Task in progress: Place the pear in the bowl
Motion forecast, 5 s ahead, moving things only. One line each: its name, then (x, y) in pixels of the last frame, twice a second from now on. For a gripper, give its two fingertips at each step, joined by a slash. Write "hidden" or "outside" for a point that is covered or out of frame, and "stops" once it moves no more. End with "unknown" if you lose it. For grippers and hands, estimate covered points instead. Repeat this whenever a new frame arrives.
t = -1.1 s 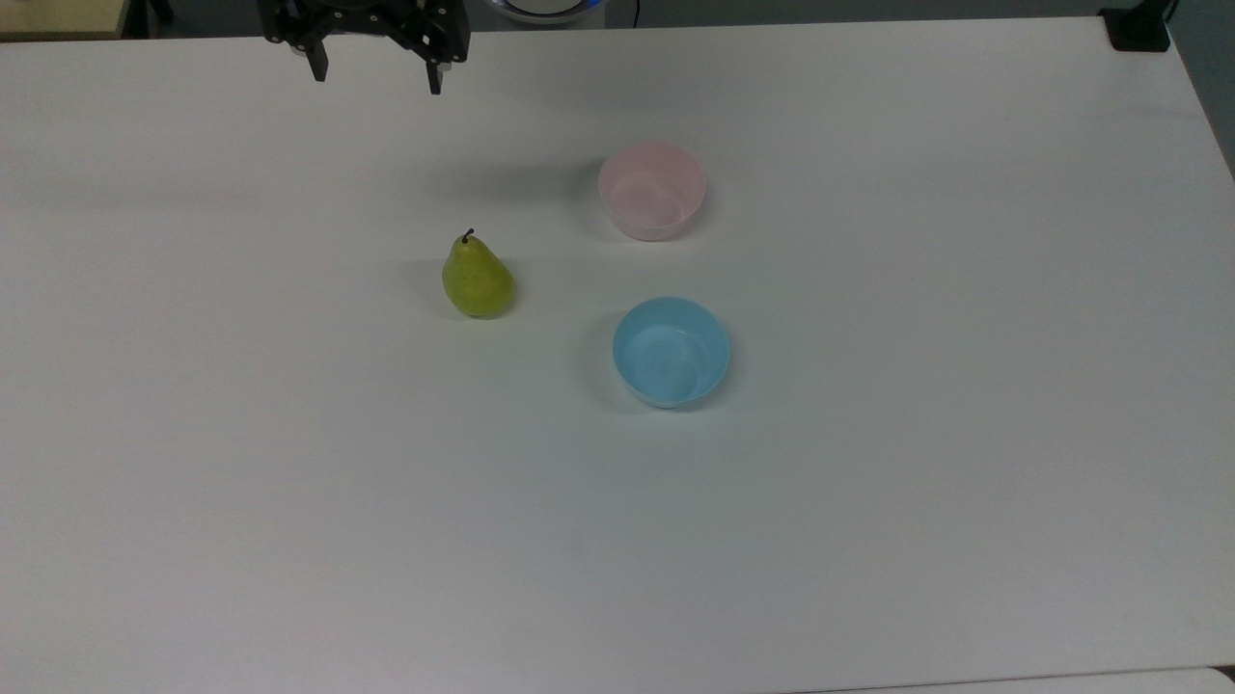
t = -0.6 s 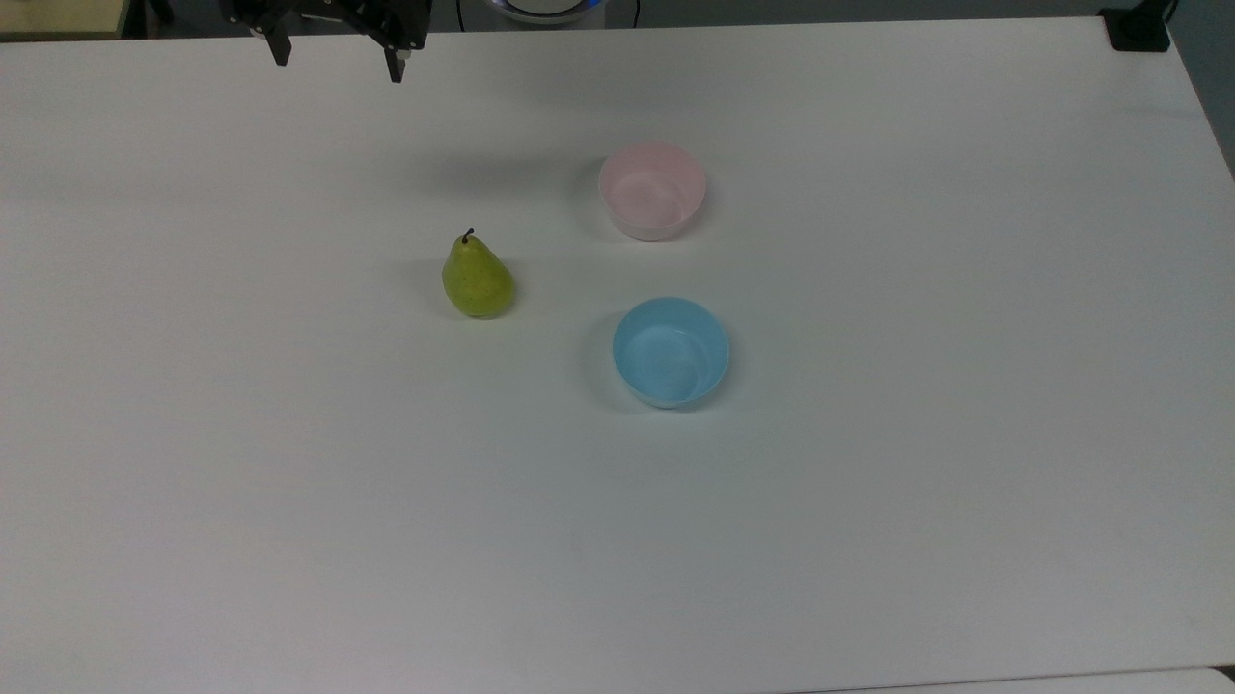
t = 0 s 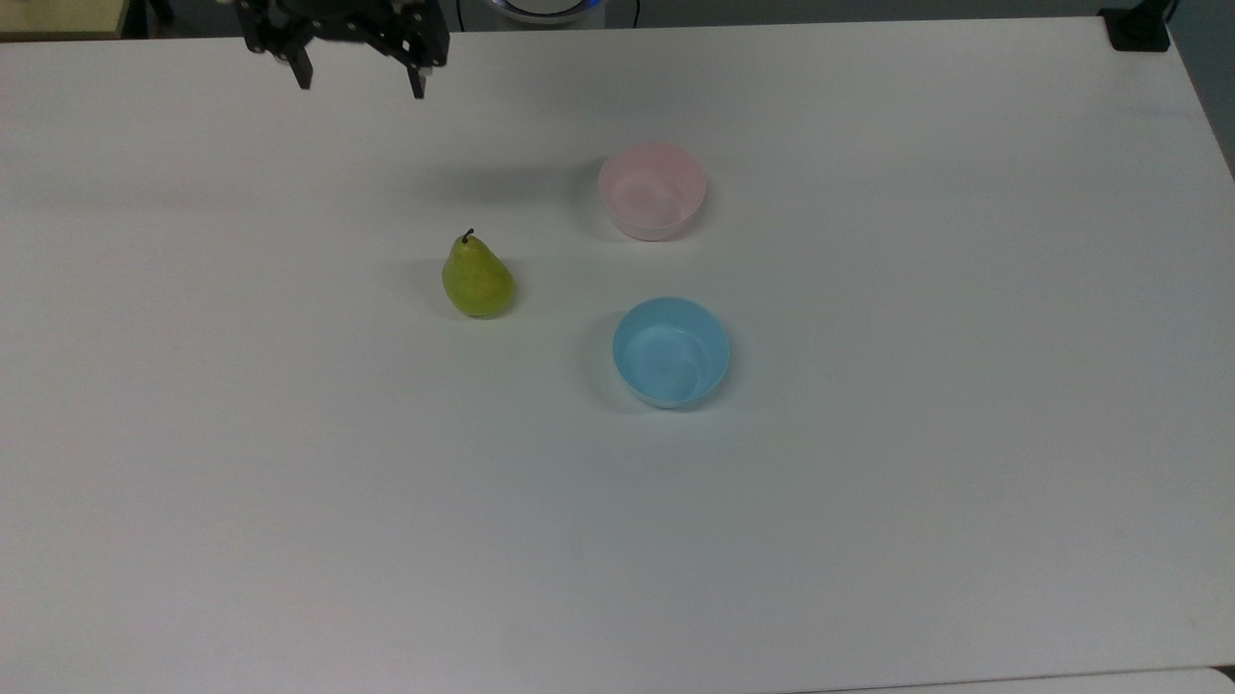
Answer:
green pear: (477, 278) (477, 278) (477, 278) (481, 278) (479, 246) (517, 189) (611, 149) (657, 166) (659, 189) stops
gripper: (318, 85)/(418, 93) (398, 179)/(489, 178) (442, 244)/(526, 239) (450, 273)/(525, 267) (455, 277)/(513, 272) (466, 180)/(532, 174) (611, 143)/(671, 126) (637, 180)/(688, 161) (631, 191)/(702, 167) (580, 165)/(668, 153) (399, 103)/(499, 111)

